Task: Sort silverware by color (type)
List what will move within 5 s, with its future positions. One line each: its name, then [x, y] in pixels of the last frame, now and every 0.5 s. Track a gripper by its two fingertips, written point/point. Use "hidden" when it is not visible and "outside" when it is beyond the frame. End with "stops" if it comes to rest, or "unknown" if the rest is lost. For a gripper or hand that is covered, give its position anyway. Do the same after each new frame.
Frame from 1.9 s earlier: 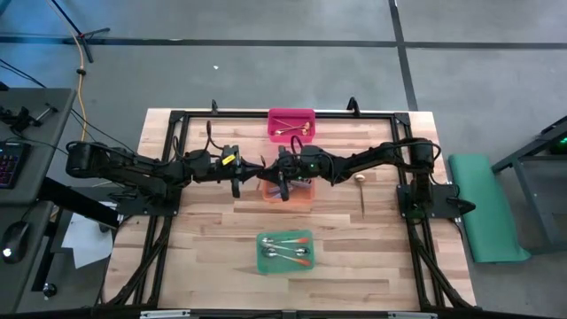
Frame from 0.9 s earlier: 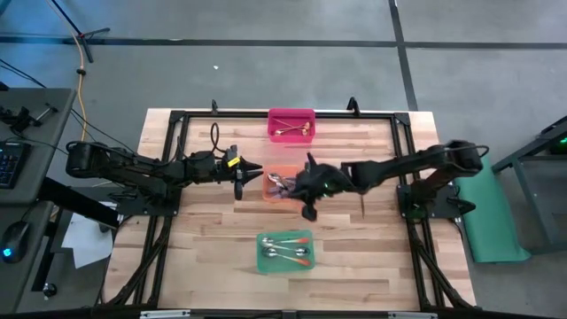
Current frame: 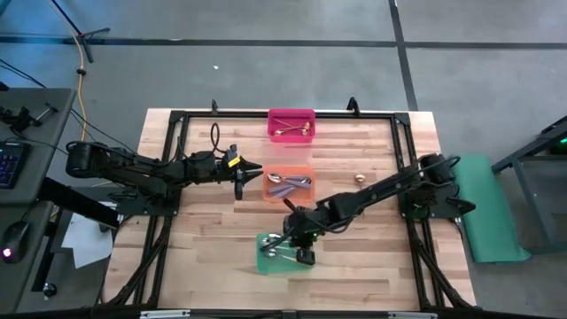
robot's right gripper: [290, 245]/[290, 245] [292, 243]/[292, 243] [297, 244]/[297, 244] [296, 245]/[297, 240] [287, 230]/[287, 229] [279, 229]/[279, 229] [285, 235]/[285, 235] [287, 239]/[287, 239] [280, 247]/[280, 247] [300, 236]/[301, 235] [321, 207]/[321, 207]

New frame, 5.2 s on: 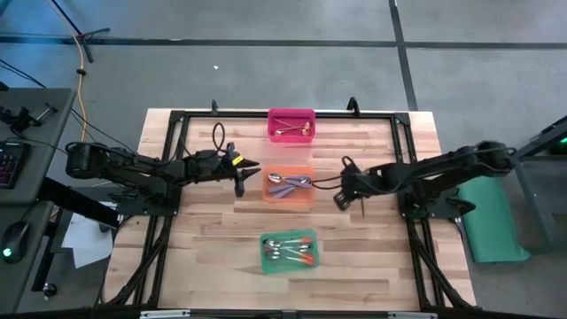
gold spoon: [361, 193] [361, 193] [363, 191] [351, 184] [322, 139] [308, 132] [295, 124] [290, 128] stops
robot's left gripper: [260, 164]/[261, 169] [254, 166]/[254, 167] [243, 162]/[243, 162] [238, 160]/[238, 160] [233, 158]/[233, 158] [231, 157]/[231, 157] [231, 156]/[231, 156] [226, 157]/[226, 157] [221, 157]/[221, 157] stops
robot's right gripper: [339, 192]/[340, 191] [358, 184]/[363, 182] [359, 183]/[360, 182] [344, 173]/[344, 173] [313, 134]/[313, 134] [283, 118]/[283, 118] [283, 123]/[283, 123] [284, 123]/[285, 120] [276, 112]/[276, 112] [257, 126]/[257, 126] [288, 139]/[288, 139]

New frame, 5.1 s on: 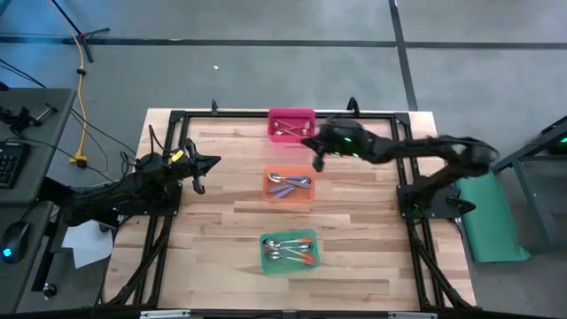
robot's right gripper: [298, 142]/[298, 142] [340, 150]/[340, 150] [355, 153]/[355, 153] [361, 153]/[361, 153] stops

